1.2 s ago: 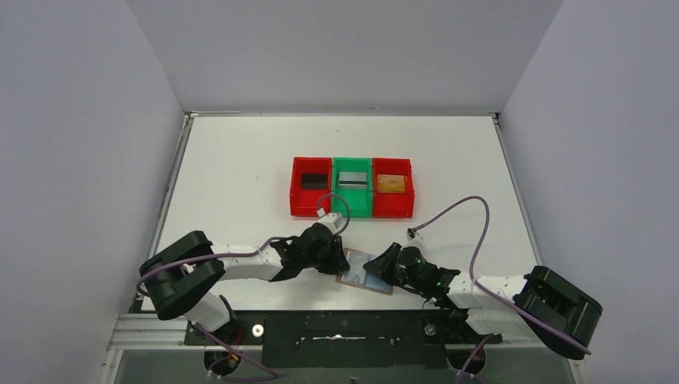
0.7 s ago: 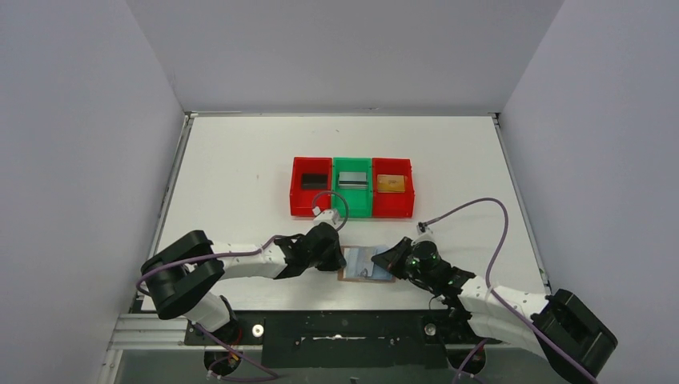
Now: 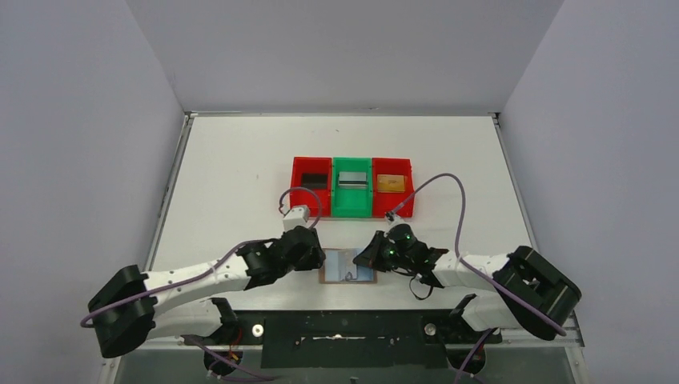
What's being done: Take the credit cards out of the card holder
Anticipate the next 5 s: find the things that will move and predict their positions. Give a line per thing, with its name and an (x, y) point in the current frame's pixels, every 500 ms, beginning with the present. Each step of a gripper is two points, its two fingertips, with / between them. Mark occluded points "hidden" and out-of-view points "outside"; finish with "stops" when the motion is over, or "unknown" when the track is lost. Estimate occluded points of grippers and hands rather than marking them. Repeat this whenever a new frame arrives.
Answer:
brown card holder with blue sleeves: (348, 266) (340, 263) (339, 263) (337, 262) (335, 264) (331, 265) stops
silver credit card: (352, 266) (345, 263) (343, 263) (341, 262) (339, 264) (335, 265) (333, 264) (333, 264) (341, 256) (358, 243) (372, 231)
left gripper: (325, 256)/(320, 266) (330, 260)/(320, 272) (328, 268)/(319, 276) (321, 270)/(314, 278) (317, 268)/(310, 277) (322, 252)/(313, 263) (317, 264)/(309, 273) (316, 264)/(309, 273) (311, 266)/(305, 275) (301, 238)/(309, 260) (277, 202)/(299, 229)
right gripper: (353, 260)/(356, 264) (344, 256)/(348, 261) (342, 256)/(346, 262) (337, 260)/(341, 264) (335, 261)/(339, 265) (333, 260)/(337, 265) (330, 258)/(334, 262) (330, 256)/(334, 261) (345, 251)/(348, 255) (361, 241)/(363, 245) (374, 231)/(376, 236)

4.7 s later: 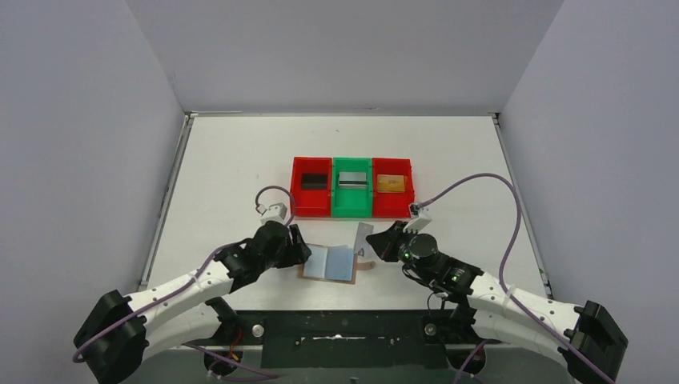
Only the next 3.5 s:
silver credit card: (363, 239) (376, 228) hidden hidden hidden hidden hidden hidden
left gripper: (296, 225)/(311, 254) (269, 193)/(293, 219) (256, 185)/(276, 213) (243, 181)/(263, 210) (236, 180)/(258, 210) stops
right gripper: (366, 238)/(368, 242) (377, 227)/(379, 232) (371, 209)/(374, 214) (350, 190)/(354, 195) (334, 181)/(337, 185) (333, 181)/(337, 185) (339, 183)/(342, 187) (343, 184)/(346, 189)

